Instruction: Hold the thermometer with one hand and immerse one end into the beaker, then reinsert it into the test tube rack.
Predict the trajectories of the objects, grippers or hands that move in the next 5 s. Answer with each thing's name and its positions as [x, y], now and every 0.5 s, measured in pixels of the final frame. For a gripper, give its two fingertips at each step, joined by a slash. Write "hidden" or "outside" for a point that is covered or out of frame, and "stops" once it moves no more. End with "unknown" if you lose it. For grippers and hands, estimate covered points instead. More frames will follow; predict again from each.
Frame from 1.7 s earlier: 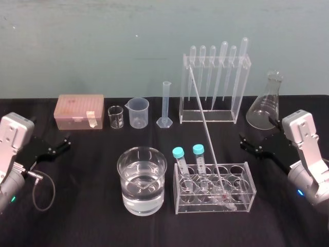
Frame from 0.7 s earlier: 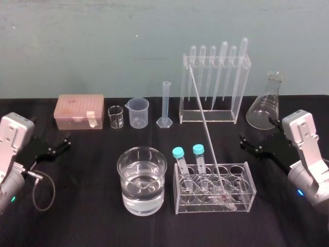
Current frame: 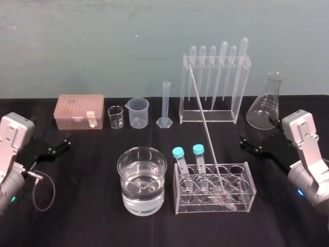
glass thermometer: [207, 132] [207, 132] [207, 132] [207, 132] [207, 132] [207, 132] [207, 132] [207, 131] [209, 127] [216, 114] [214, 94]
robot's right gripper: [236, 132]/[264, 117] [236, 131]/[264, 116] [221, 107]/[245, 96] [188, 106]/[207, 93] [175, 103]/[195, 90] [176, 102]/[194, 90] [181, 98]/[190, 93] [187, 96]/[188, 95] [188, 89]/[190, 87] [203, 83]/[205, 81] [213, 48]/[215, 47]

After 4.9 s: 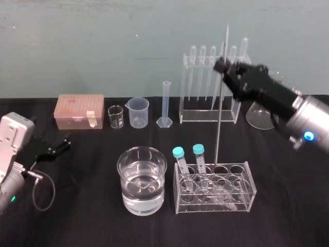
glass thermometer: [222, 95] [186, 89] [151, 83] [123, 85] [127, 119] [132, 131] [135, 137] stops
robot's right gripper: [211, 62]/[213, 61] outside outside [99, 51]/[100, 49] [104, 90]/[105, 88] [110, 106]/[111, 104] [111, 106]/[112, 104] [111, 107]/[112, 105] [111, 107]/[112, 105] [112, 110]/[113, 108] [112, 110]/[113, 108]

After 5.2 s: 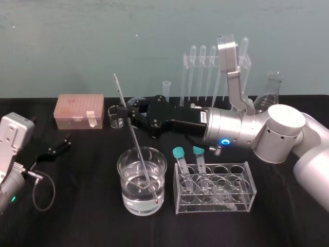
glass thermometer: [135, 138] [135, 138] [135, 140] [135, 142] [135, 142] [135, 142] [135, 142] [135, 140] [137, 95] [172, 47] [214, 47]
robot's right gripper: [112, 110]/[113, 108] [111, 110]/[112, 108] [111, 111]/[112, 109] [111, 113]/[112, 111] [111, 114]/[112, 113] [112, 114]/[112, 112] [112, 114]/[112, 112] [112, 115]/[112, 113] [114, 69]/[114, 67] outside [209, 1]/[210, 0]

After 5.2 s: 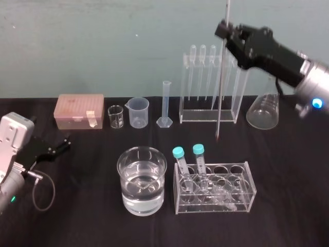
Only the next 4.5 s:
glass thermometer: [223, 65] [220, 92] [222, 101] [220, 113] [217, 126] [215, 130] [212, 130] [209, 131] [205, 133] [202, 135]
robot's right gripper: [212, 24]/[214, 22] [208, 57]/[210, 56] [210, 66]/[211, 65] [207, 79]/[209, 78] [203, 91]/[205, 90] [201, 94]/[203, 93] [198, 95]/[203, 90] [192, 98]/[206, 86] [223, 78]/[248, 69] [252, 116]/[281, 110]

